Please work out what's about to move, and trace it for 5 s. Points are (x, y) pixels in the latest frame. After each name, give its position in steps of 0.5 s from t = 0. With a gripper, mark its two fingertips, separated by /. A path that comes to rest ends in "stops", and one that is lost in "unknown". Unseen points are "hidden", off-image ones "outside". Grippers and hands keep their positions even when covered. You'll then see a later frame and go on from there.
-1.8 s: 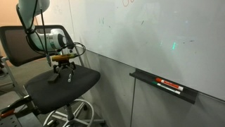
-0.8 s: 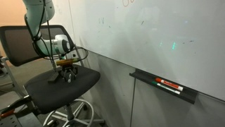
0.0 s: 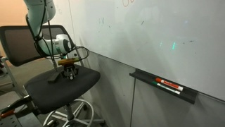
green and white marker: (71, 76) (71, 74) (71, 70) (72, 70) (76, 75) (72, 78) (68, 80) stops
gripper: (73, 80)/(72, 80) (73, 79)/(72, 79) (73, 74)/(73, 74) (75, 71)/(75, 71) (75, 71)/(75, 71) (76, 71)/(73, 72) (76, 71)/(73, 72) (78, 71)/(71, 73) (78, 71)/(67, 74) (77, 76)/(65, 78) (76, 78)/(64, 81)

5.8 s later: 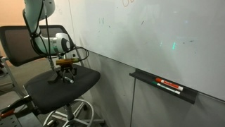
green and white marker: (69, 80) (69, 78) (70, 77) (71, 75) (81, 67) (92, 58) (100, 51) (107, 42) (112, 35) (114, 31) (115, 26)
gripper: (73, 80)/(64, 82) (70, 82)/(67, 82) (71, 81)/(68, 82) (73, 76)/(70, 77) (81, 67)/(78, 68) (95, 60)/(93, 61) (104, 53)/(102, 54) (111, 43)/(109, 46) (117, 34)/(115, 37) (118, 28)/(117, 31) (118, 27)/(117, 30)

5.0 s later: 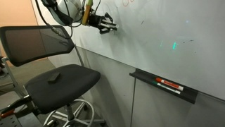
green and white marker: (115, 26) (111, 33) (115, 34) (117, 33) (118, 32) (119, 32) (121, 31) (121, 30) (117, 33) (113, 37) (115, 36)
gripper: (118, 27)/(117, 30) (114, 33)/(113, 36) (118, 34)/(117, 37) (120, 34)/(119, 37) (121, 32)/(120, 35) (122, 33)/(121, 36) (123, 31)/(122, 34) (123, 30)/(123, 33) (118, 34)/(117, 37) (114, 38)/(113, 41) (117, 36)/(116, 39)

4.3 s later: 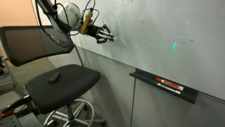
green and white marker: (113, 37) (114, 37) (116, 37) (117, 39) (120, 39) (123, 40) (126, 38) (126, 36) (116, 39) (99, 51) (89, 63)
gripper: (114, 38)/(113, 41) (116, 37)/(115, 40) (118, 37)/(117, 39) (119, 39)/(118, 42) (121, 40)/(120, 42) (124, 40)/(123, 43) (127, 38)/(126, 41) (127, 35)/(127, 38) (118, 39)/(117, 41) (99, 51)/(98, 53) (91, 65)/(89, 66)

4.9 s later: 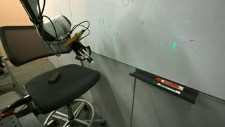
green and white marker: (91, 60) (83, 69) (76, 78) (75, 76) stops
gripper: (92, 61)/(91, 63) (85, 73)/(83, 75) (77, 78)/(75, 79) (76, 76)/(73, 78) (77, 75)/(72, 78) (79, 74)/(69, 78) (78, 69)/(68, 74) (73, 65)/(62, 69) (65, 68)/(53, 72) (61, 72)/(49, 75) (58, 74)/(46, 76)

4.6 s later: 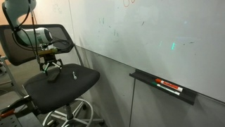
black whiteboard eraser: (54, 78) (54, 78) (55, 77) (56, 77) (56, 77) (57, 77) (57, 77) (57, 77) (58, 76) (62, 74) (66, 72)
gripper: (60, 72)/(48, 75) (58, 74)/(45, 77) (56, 77)/(43, 80) (59, 77)/(46, 80) (60, 79)/(50, 81) (59, 79)/(55, 80) (62, 78)/(53, 81) (63, 76)/(52, 80) (67, 75)/(55, 79) (69, 75)/(61, 79) (70, 74)/(66, 76)

